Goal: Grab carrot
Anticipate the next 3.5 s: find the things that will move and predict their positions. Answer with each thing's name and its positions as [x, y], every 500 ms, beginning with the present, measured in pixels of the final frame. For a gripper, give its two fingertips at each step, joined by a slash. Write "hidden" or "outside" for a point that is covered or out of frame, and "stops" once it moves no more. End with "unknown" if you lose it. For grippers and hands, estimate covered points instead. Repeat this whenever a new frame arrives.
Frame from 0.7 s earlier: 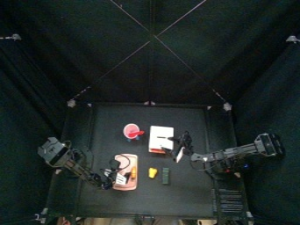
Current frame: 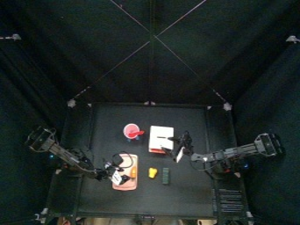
robot's left gripper: [125, 171]/[130, 178] [115, 162]/[122, 169] [125, 168]/[133, 176] [130, 172]/[138, 179] [133, 171]/[140, 177] [132, 171]/[139, 177] [132, 171]/[139, 177] [131, 170]/[137, 175]
robot's right gripper: [163, 148]/[168, 139] [163, 148]/[168, 139] [167, 148]/[172, 140] [170, 148]/[175, 140] stops

